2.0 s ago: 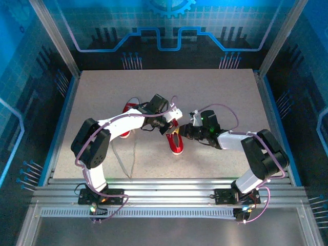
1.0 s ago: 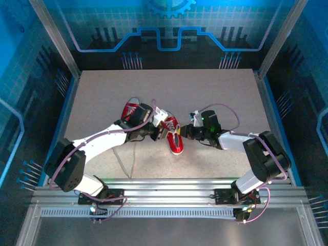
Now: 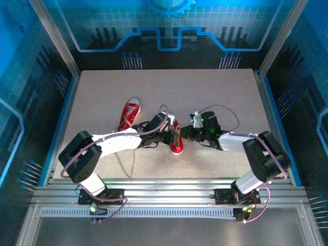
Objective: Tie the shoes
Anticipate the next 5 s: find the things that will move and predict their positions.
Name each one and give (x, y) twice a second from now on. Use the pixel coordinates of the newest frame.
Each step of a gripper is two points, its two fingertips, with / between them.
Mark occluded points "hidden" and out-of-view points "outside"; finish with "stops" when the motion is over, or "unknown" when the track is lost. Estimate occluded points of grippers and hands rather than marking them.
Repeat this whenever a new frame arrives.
robot's left gripper: (168, 134)/(176, 137) (170, 133)/(177, 136) (168, 133)/(173, 134) (167, 132)/(170, 133) (165, 134)/(171, 137) (166, 138)/(167, 138) (161, 137)/(162, 137) (158, 139)/(158, 139) (157, 140)/(157, 140) stops
robot's right gripper: (178, 133)/(178, 133) (179, 133)/(179, 133) (178, 132)/(178, 132) (177, 133)/(177, 133) (177, 133)/(177, 133) (180, 133)/(180, 133) (184, 134)/(184, 134) (183, 136)/(183, 136) (183, 137)/(185, 137) (187, 133)/(190, 134) (182, 134)/(184, 136)

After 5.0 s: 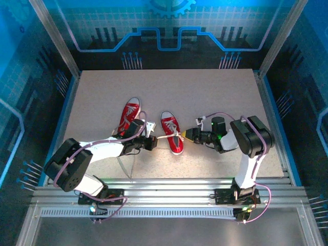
robot's left gripper: (157, 142)/(157, 142) (157, 142)/(157, 142) (154, 134)/(161, 136) (166, 121)/(172, 121) (170, 126)/(175, 126) (173, 126)/(173, 126) (166, 130)/(167, 131) (159, 129)/(165, 132) (169, 131)/(174, 138) (171, 132)/(173, 134) (169, 132)/(170, 133)
robot's right gripper: (182, 134)/(184, 136) (179, 137)/(179, 137) (179, 132)/(179, 132) (180, 139)/(180, 139) (179, 140)/(179, 140) (180, 140)/(180, 140) (179, 136)/(179, 136) (175, 130)/(175, 130) (174, 131)/(174, 131) (171, 131)/(176, 129) (185, 125)/(190, 123)

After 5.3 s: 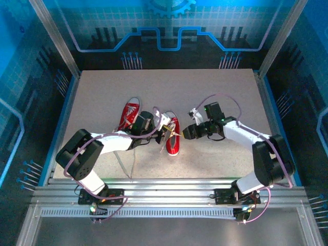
robot's left gripper: (171, 131)/(172, 132) (171, 131)/(172, 132) (169, 132)/(173, 135) (169, 131)/(173, 134) (169, 130)/(173, 133) (175, 131)/(179, 135) (171, 126)/(177, 133) (159, 126)/(165, 128) (165, 130)/(170, 130) (169, 130)/(172, 129) (168, 130)/(168, 130)
robot's right gripper: (182, 134)/(187, 133) (177, 136)/(181, 134) (179, 134)/(179, 134) (181, 136)/(181, 136) (185, 138)/(185, 138) (187, 132)/(192, 131) (187, 131)/(193, 131) (179, 141)/(185, 142) (179, 143)/(181, 143) (180, 142)/(180, 142) (181, 138)/(181, 138)

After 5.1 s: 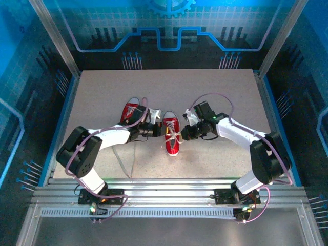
robot's left gripper: (167, 131)/(167, 131) (164, 134)/(164, 134) (163, 133)/(163, 133) (162, 134)/(165, 134) (164, 131)/(171, 135) (171, 131)/(178, 141) (166, 126)/(172, 131) stops
robot's right gripper: (182, 137)/(182, 137) (187, 132)/(187, 132) (186, 133)/(186, 133) (185, 132)/(185, 132) (181, 134)/(181, 134) (175, 130)/(175, 130) (176, 127)/(181, 126) (180, 133)/(185, 134) (177, 134)/(180, 134) (180, 133)/(180, 133) (189, 137)/(189, 137)

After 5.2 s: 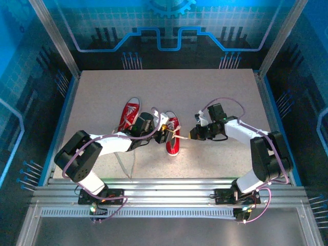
white shoelace: (176, 134) (174, 135) (173, 135) (173, 136) (172, 136) (171, 137) stops
robot's left gripper: (166, 128)/(173, 133) (159, 124)/(166, 131) (161, 137)/(166, 145) (165, 141)/(166, 142) (162, 144)/(162, 144) (156, 148)/(156, 148) (151, 148)/(151, 148) (150, 139)/(157, 144) (164, 117)/(166, 130) (165, 124)/(163, 137) (170, 127)/(167, 138)
robot's right gripper: (190, 137)/(190, 137) (189, 137)/(193, 138) (188, 135)/(193, 135) (184, 136)/(188, 136) (182, 136)/(186, 137) (181, 136)/(186, 136) (181, 137)/(185, 137) (180, 140)/(185, 140) (181, 142)/(187, 141) (176, 146)/(183, 142) (180, 144)/(182, 143)

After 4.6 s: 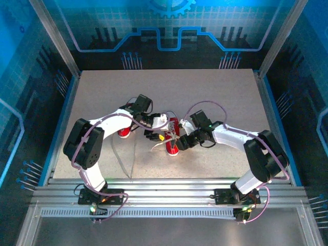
robot's left gripper: (166, 125)/(164, 138) (170, 128)/(167, 137) (167, 135)/(167, 135) (163, 138)/(163, 138) (160, 136)/(160, 136) (158, 131)/(160, 138) (177, 126)/(178, 134) (177, 131)/(178, 132) (175, 131)/(176, 133) (175, 132)/(175, 132) (172, 130)/(174, 135)
robot's right gripper: (177, 146)/(183, 142) (180, 144)/(182, 143) (183, 141)/(183, 141) (183, 137)/(183, 137) (185, 135)/(185, 135) (182, 134)/(183, 134) (182, 136)/(182, 136) (182, 135)/(182, 135) (184, 135)/(184, 134) (187, 130)/(187, 130) (188, 130)/(190, 129)

